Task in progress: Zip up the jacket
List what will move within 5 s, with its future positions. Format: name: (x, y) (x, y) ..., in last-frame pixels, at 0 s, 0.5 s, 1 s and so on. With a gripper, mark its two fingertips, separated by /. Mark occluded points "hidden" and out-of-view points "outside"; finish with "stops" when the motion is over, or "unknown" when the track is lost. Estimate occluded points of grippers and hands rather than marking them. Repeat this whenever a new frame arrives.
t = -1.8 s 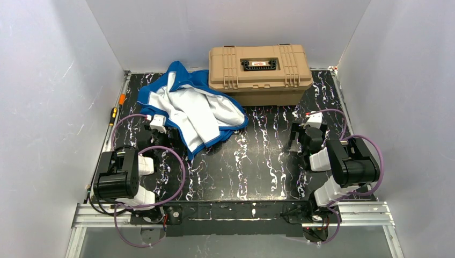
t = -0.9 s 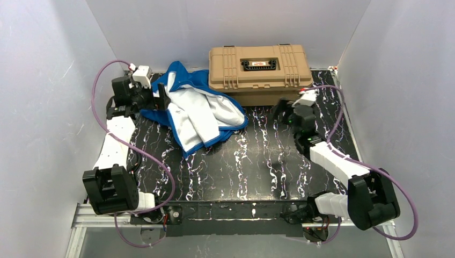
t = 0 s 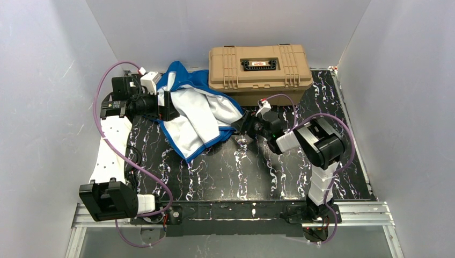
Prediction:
blue jacket with white lining: (196, 110) (196, 110) (188, 122) (187, 123) (187, 123) (185, 127) (185, 132) (185, 137) (184, 138) (187, 139) (190, 140)
left gripper: (169, 92)/(173, 120) (168, 93)/(173, 121) (171, 100)/(188, 125) (184, 114)/(198, 138) (186, 135)/(192, 143) (183, 135)/(189, 142) (180, 142)/(185, 149) (177, 156)/(181, 163) (177, 156)/(181, 161) (181, 149)/(187, 164) (186, 148)/(191, 165)
right gripper: (236, 128)/(244, 113) (236, 125)/(238, 118) (213, 163)/(217, 157) (199, 168)/(205, 162) (191, 171)/(199, 163) (219, 133)/(223, 111) (217, 130)/(215, 103) (190, 156)/(182, 131) (192, 152)/(194, 147) (207, 144)/(209, 139) (215, 139)/(217, 135)

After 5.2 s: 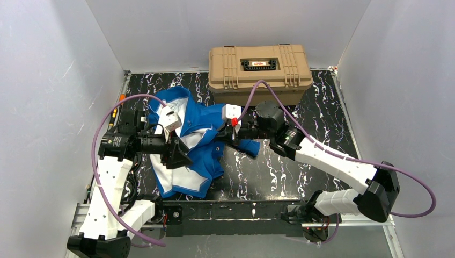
left gripper: (188, 150)/(193, 163) (190, 152)/(193, 156) (189, 145)/(192, 149) (190, 143)/(192, 147) (188, 143)/(190, 147) (190, 145)/(192, 151) (193, 148)/(196, 156) (196, 151)/(200, 161) (196, 150)/(201, 163) (194, 147)/(199, 161) (192, 145)/(197, 159)
right gripper: (216, 138)/(218, 134) (218, 137)/(220, 133) (219, 142)/(222, 125) (198, 146)/(202, 123) (183, 160)/(195, 140) (186, 161)/(195, 145) (194, 161)/(202, 150) (203, 162)/(208, 154) (209, 160)/(213, 154) (214, 156)/(217, 150) (218, 152)/(221, 147)

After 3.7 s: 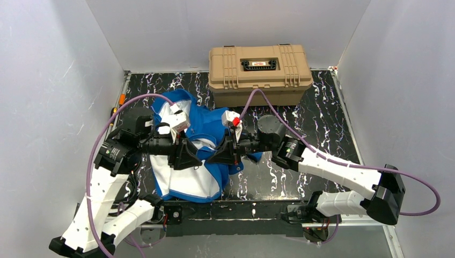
left gripper: (198, 152)/(202, 164) (195, 149)/(200, 162) (193, 146)/(198, 160) (191, 143)/(196, 158) (189, 140)/(194, 155) (187, 138)/(192, 153) (185, 135)/(190, 151) (182, 132)/(188, 149) (180, 129)/(186, 147) (178, 126)/(184, 145) (176, 123)/(182, 143)
right gripper: (207, 162)/(210, 156) (211, 158)/(215, 152) (216, 154)/(219, 149) (220, 150)/(223, 145) (224, 147)/(227, 141) (229, 143)/(232, 138) (233, 139)/(236, 134) (237, 135)/(240, 131) (242, 132)/(244, 127) (246, 128)/(249, 123) (251, 124)/(253, 120)

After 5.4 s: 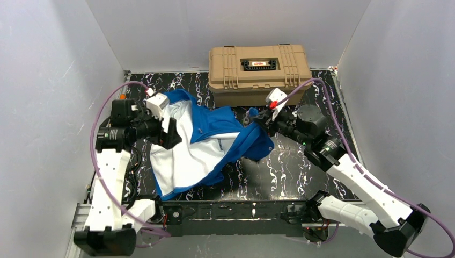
blue jacket with white lining: (200, 144) (202, 144) (203, 145) (205, 145) (206, 146) (207, 146) (209, 146) (210, 147) (212, 147) stops
left gripper: (174, 121)/(181, 141) (179, 123)/(184, 143) (183, 125)/(187, 144) (187, 127)/(190, 145) (192, 129)/(193, 147) (196, 131)/(196, 148) (200, 133)/(200, 150) (205, 136)/(203, 151) (209, 138)/(206, 153) (213, 140)/(209, 154) (218, 142)/(212, 156)
right gripper: (254, 121)/(256, 117) (255, 122)/(258, 117) (257, 122)/(259, 118) (258, 123)/(261, 119) (260, 124)/(262, 119) (261, 124)/(264, 120) (263, 125)/(265, 120) (264, 125)/(267, 121) (266, 126)/(269, 122) stops

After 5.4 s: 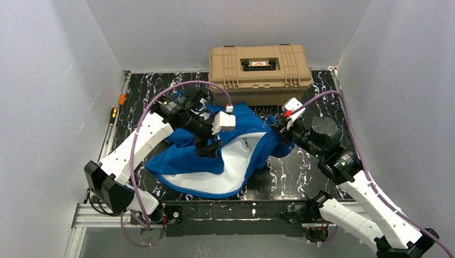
blue jacket with white lining: (215, 148) (216, 148) (217, 147) (218, 147) (219, 146) (220, 146) (221, 145) (222, 145) stops
left gripper: (221, 143)/(215, 157) (221, 144)/(215, 157) (221, 145)/(215, 157) (222, 146)/(216, 158) (222, 147)/(216, 158) (222, 148)/(216, 158) (222, 149)/(217, 158) (222, 150)/(217, 159) stops

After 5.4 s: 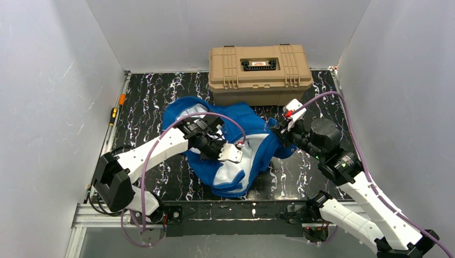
left gripper: (223, 154)/(218, 160) (223, 150)/(219, 157) (223, 147)/(219, 155) (223, 143)/(219, 152) (223, 139)/(220, 150) (223, 135)/(220, 148) (222, 132)/(221, 145) (222, 128)/(221, 143) (222, 124)/(221, 141) (222, 121)/(222, 138) (222, 117)/(222, 136)

